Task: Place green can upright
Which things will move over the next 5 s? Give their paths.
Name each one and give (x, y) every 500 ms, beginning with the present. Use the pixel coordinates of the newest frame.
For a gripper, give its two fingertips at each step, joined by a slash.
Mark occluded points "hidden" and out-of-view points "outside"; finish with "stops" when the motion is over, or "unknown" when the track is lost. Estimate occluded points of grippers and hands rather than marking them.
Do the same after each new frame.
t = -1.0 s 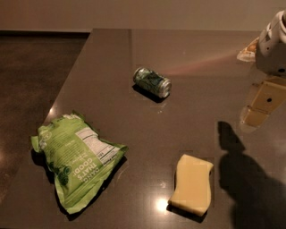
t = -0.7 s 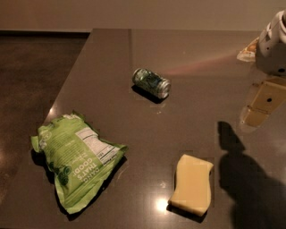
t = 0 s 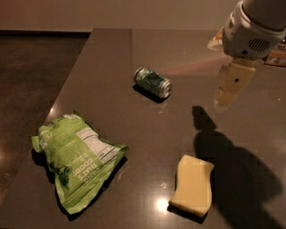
green can: (152, 83) (152, 83) (152, 83) (152, 83) (152, 83) (152, 83) (154, 78) (160, 71) (173, 67) (176, 70) (177, 68)
robot gripper: (220, 110)/(209, 47) (185, 97)/(181, 48) (151, 85)/(153, 50) (143, 88)/(152, 57) (135, 91)/(152, 65) (132, 91)/(150, 72) (138, 81)/(149, 68) (146, 70)/(154, 59) (160, 62)/(167, 51) (164, 63)/(171, 53) (166, 60)/(175, 51)

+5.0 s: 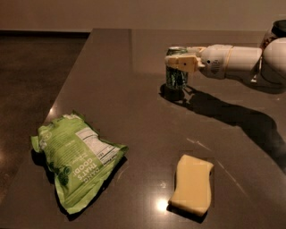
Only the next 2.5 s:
green can: (177, 68) (178, 66) (177, 66) (176, 69) (176, 73) (177, 76)
robot gripper: (166, 60)/(175, 51) (168, 59)/(178, 48) (167, 61)/(180, 47) (166, 64)/(180, 49) (164, 72)/(184, 48) (162, 77)/(188, 47)

